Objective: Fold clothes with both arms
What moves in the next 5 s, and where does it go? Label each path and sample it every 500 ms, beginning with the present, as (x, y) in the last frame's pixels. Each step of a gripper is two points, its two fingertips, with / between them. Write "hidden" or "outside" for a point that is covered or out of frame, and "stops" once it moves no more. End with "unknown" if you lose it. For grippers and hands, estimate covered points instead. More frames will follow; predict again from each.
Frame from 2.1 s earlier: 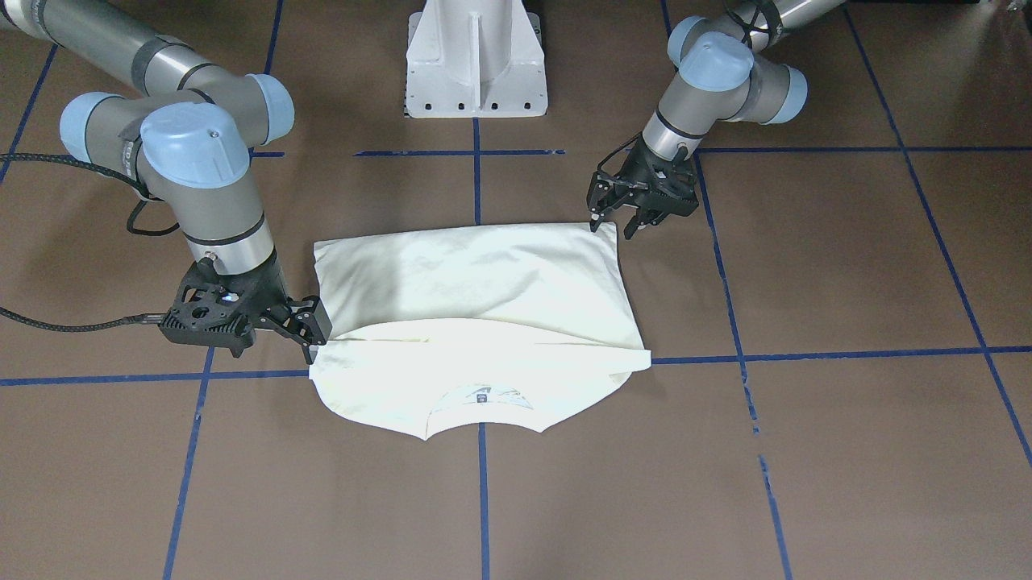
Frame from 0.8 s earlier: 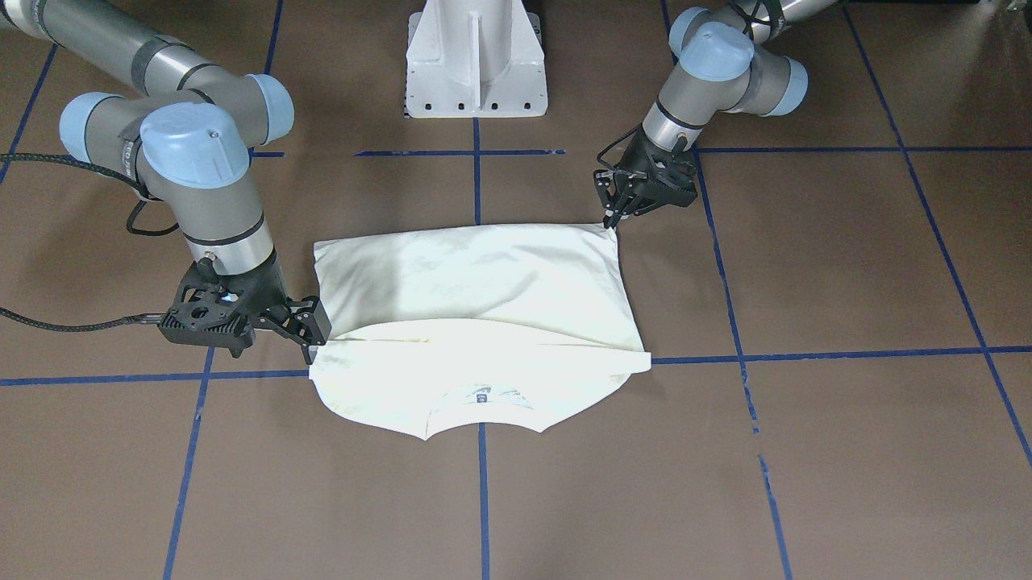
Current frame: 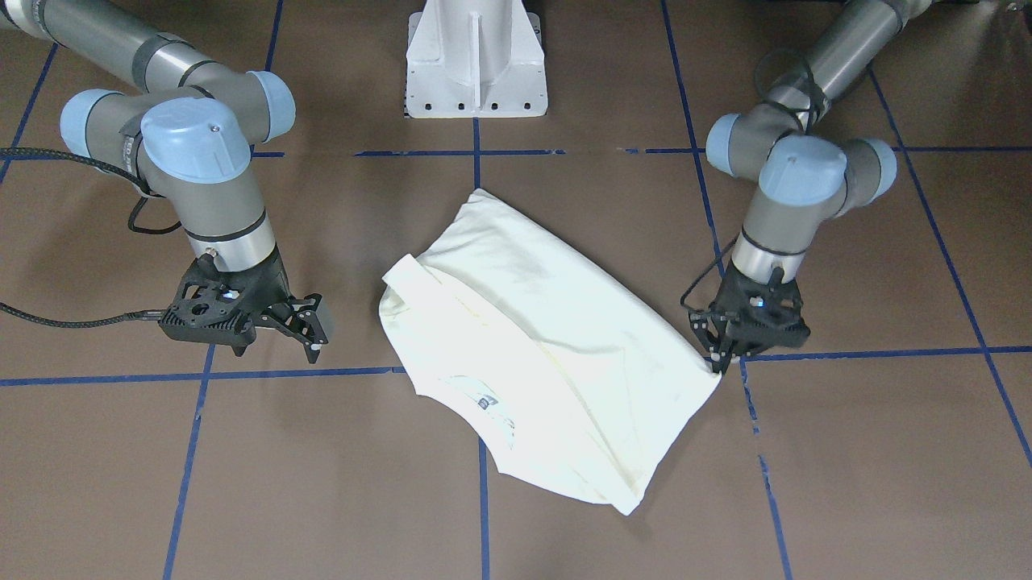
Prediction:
white T-shirt: (542, 353) (558, 394) (569, 411) (569, 411) (569, 411) (569, 411) (569, 411) (554, 401) (536, 390) (513, 370) (487, 345)
robot's left gripper: (717, 372)/(716, 372) (716, 495)/(715, 495) (772, 508)/(740, 503) (808, 470)/(738, 453) (806, 464)/(736, 448) stops
robot's right gripper: (314, 358)/(247, 352) (320, 347)/(252, 342) (368, 325)/(304, 321) (439, 331)/(390, 323) (455, 333)/(420, 326) (458, 329)/(426, 324) (460, 325)/(432, 320) (448, 322)/(448, 322) (430, 308)/(430, 308) (394, 243)/(394, 243) (408, 225)/(389, 226)

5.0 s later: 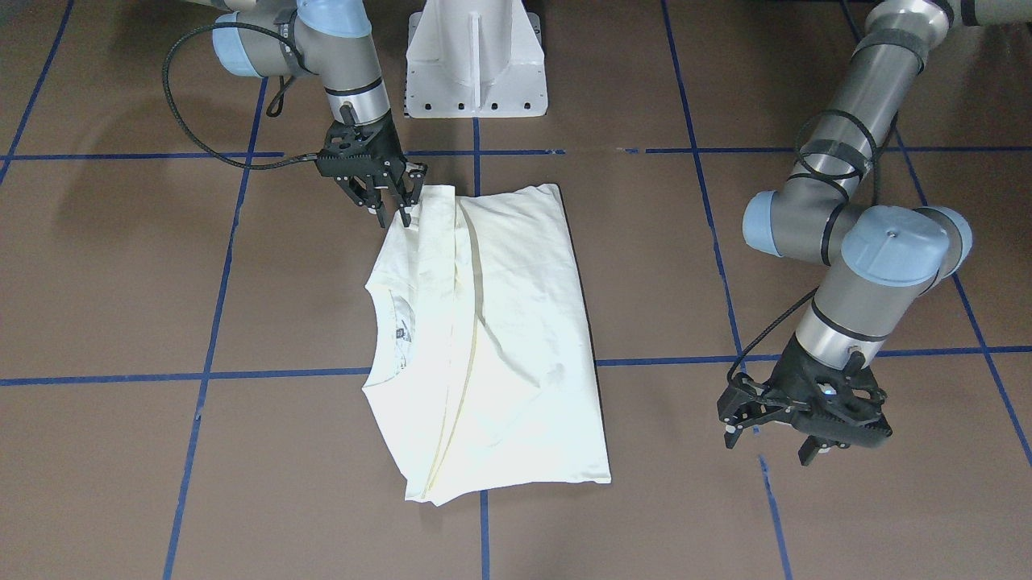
robot's right gripper: (407, 225)/(389, 226) (438, 203)/(386, 218) (455, 188)/(405, 206) (459, 182)/(412, 199) (447, 195)/(430, 201) (445, 196)/(436, 199) (464, 188)/(437, 199) (465, 189)/(442, 199) (461, 192)/(444, 200) (456, 195)/(452, 196) (452, 195)/(452, 195)

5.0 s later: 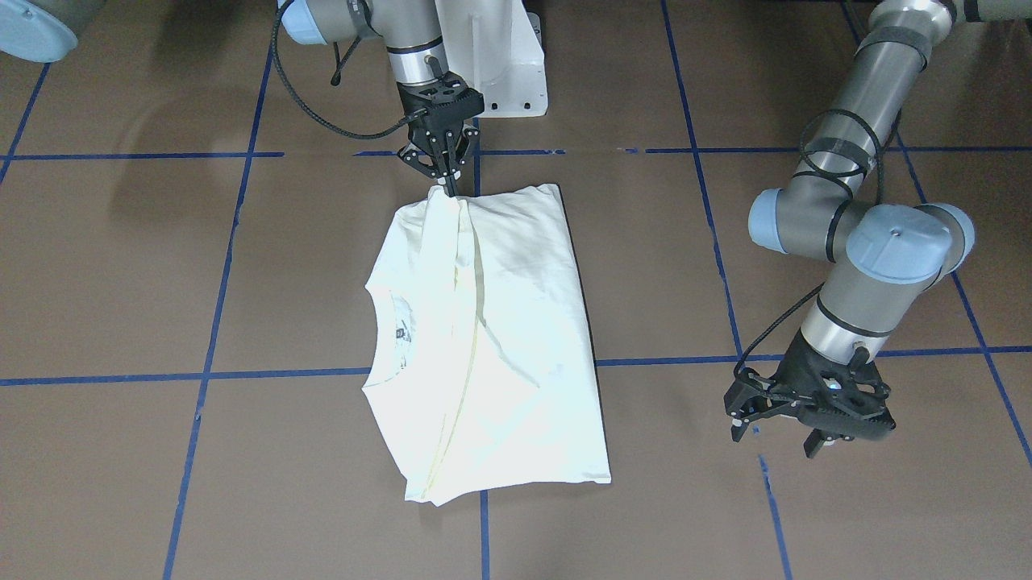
robot's left gripper: (803, 454)/(736, 438) (802, 453)/(734, 438) (799, 452)/(732, 436) (798, 450)/(731, 435) (798, 448)/(731, 433) (798, 447)/(732, 433) (795, 446)/(729, 431) (793, 445)/(727, 430) (793, 445)/(726, 430) (789, 443)/(723, 429) (783, 441)/(718, 426)
robot's right gripper: (452, 195)/(452, 195) (405, 198)/(405, 198) (383, 199)/(379, 199) (412, 191)/(378, 196) (437, 232)/(394, 240) (452, 284)/(416, 292) (443, 310)/(412, 317) (437, 316)/(426, 318) (429, 316)/(428, 316) (389, 316)/(388, 316) (390, 316)/(370, 319)

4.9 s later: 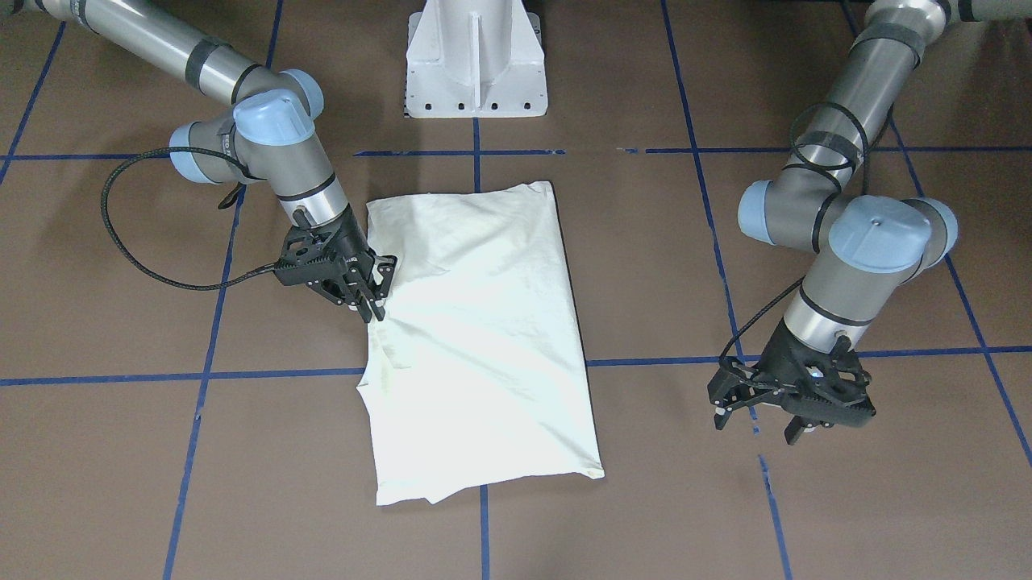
robot's left gripper: (784, 441)/(719, 427) (771, 433)/(706, 420) (671, 339)/(618, 330) (580, 240)/(539, 237) (554, 215)/(527, 216) (558, 209)/(531, 210) (553, 199)/(526, 199) (546, 195)/(525, 194) (535, 192)/(534, 192) stops
robot's right gripper: (383, 318)/(372, 320) (411, 294)/(367, 303) (382, 259)/(336, 267) (353, 241)/(312, 246) (352, 241)/(312, 245) (352, 241)/(312, 245) (353, 241)/(312, 245) (353, 241)/(313, 246) (360, 240)/(319, 245) (388, 242)/(353, 239) (412, 218)/(380, 207)

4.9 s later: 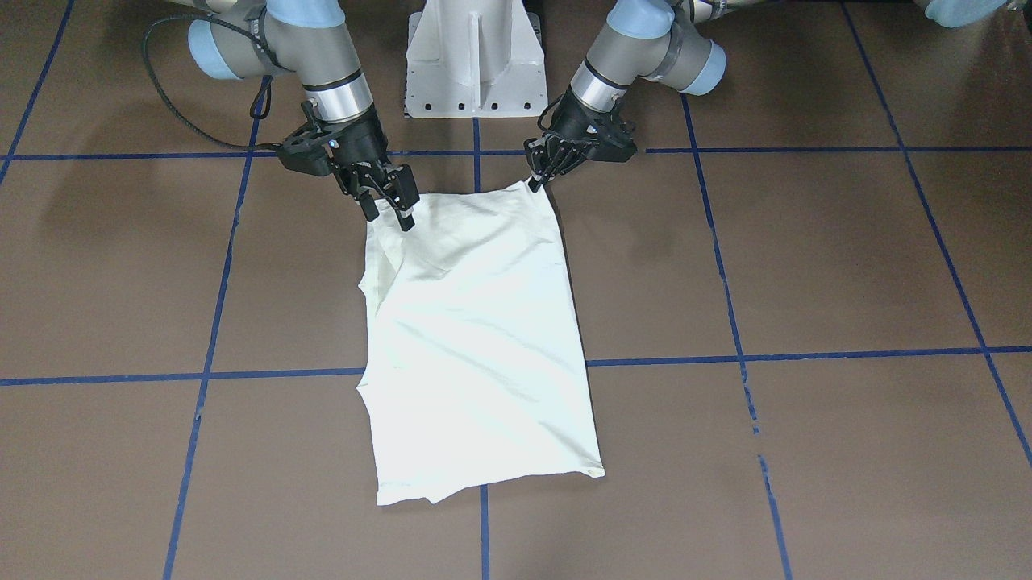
white T-shirt: (476, 343) (476, 343) (476, 343) (476, 343) (476, 343) (476, 343) (476, 343) (476, 343) (473, 329) (463, 267) (453, 206)
robot's left gripper: (533, 191)/(532, 191) (535, 194)/(534, 194) (537, 195)/(536, 195) (536, 195)/(535, 195) (536, 194)/(535, 194) (535, 193)/(533, 193) (534, 192)/(533, 192) (534, 191)/(532, 191) (533, 190)/(532, 190) (527, 150)/(526, 149) (528, 69)/(527, 69)
robot's right gripper: (409, 229)/(376, 220) (414, 198)/(386, 185) (415, 192)/(385, 177) (419, 207)/(389, 192) (420, 214)/(392, 199) (418, 219)/(392, 205) (411, 221)/(395, 212) (410, 220)/(402, 215) (410, 217)/(409, 216) (409, 172)/(408, 171) (395, 91)/(395, 90)

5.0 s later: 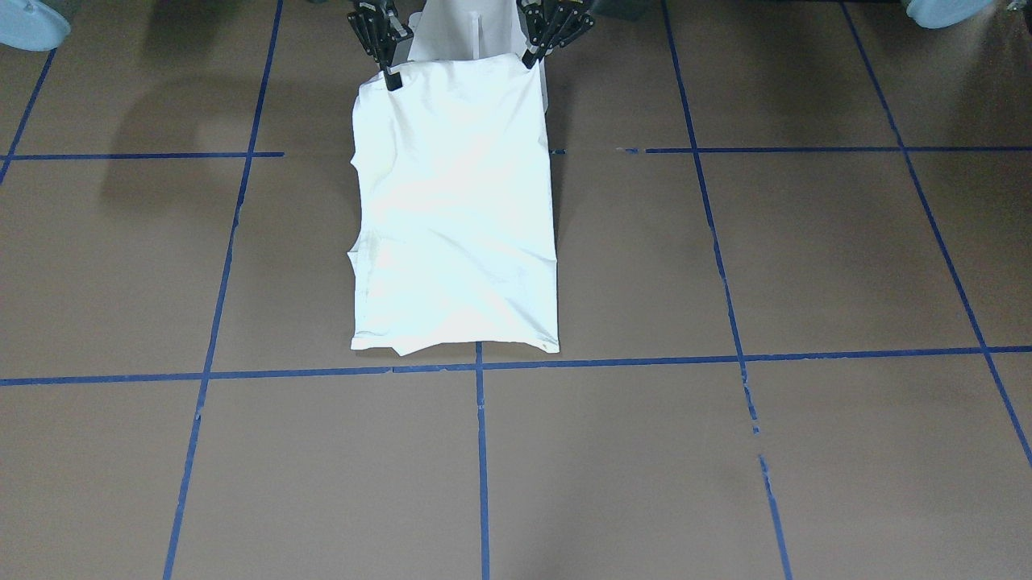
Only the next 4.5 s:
white T-shirt: (453, 206) (455, 222) (456, 238) (456, 257) (457, 273) (458, 282) (459, 291) stops
robot's left gripper: (528, 69)/(527, 69) (527, 73)/(526, 73) (523, 141)/(522, 141) (530, 209)/(528, 210) (536, 265)/(535, 265) (541, 287)/(540, 287) (542, 312)/(540, 312) (553, 309)/(531, 311) (606, 291)/(547, 284) (611, 289)/(552, 282)
robot's right gripper: (395, 91)/(395, 90) (394, 118)/(393, 118) (395, 172)/(394, 171) (396, 237)/(395, 236) (387, 264)/(386, 263) (393, 303)/(393, 302) (394, 315)/(393, 314) (407, 325)/(379, 306) (437, 295)/(386, 275) (453, 273)/(399, 263)

